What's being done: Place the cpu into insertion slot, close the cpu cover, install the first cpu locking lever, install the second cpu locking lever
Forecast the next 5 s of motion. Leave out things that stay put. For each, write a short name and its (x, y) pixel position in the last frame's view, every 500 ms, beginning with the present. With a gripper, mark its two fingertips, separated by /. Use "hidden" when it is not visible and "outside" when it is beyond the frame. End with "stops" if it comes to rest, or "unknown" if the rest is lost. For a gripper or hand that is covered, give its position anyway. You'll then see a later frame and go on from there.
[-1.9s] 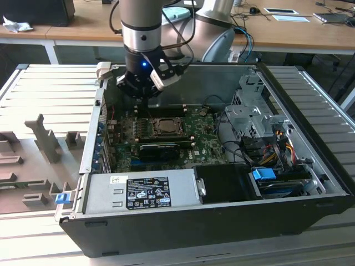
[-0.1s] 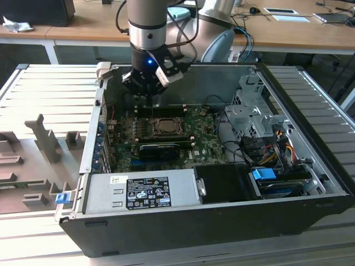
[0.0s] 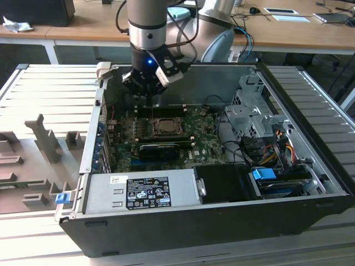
metal cpu locking lever: (152, 109) (161, 112) (164, 114) stops
gripper: (153, 109)/(153, 109) (163, 108)/(163, 108) (163, 111)/(163, 111) (164, 112)/(164, 112) (165, 114)/(165, 114) (165, 114)/(165, 114) (165, 115)/(165, 115) (166, 114)/(166, 114) (168, 114)/(167, 114) (170, 115)/(169, 115) (171, 116)/(170, 116)

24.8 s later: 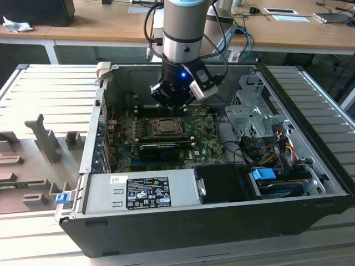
gripper: (175, 119)/(175, 119) (176, 120)/(175, 120) (176, 121)/(175, 121) (176, 121)/(176, 121) (176, 122)/(176, 122) (176, 123)/(176, 123) (176, 125)/(176, 125) (174, 125)/(174, 125) (172, 126)/(172, 126) (171, 128)/(171, 128) (169, 130)/(169, 130)

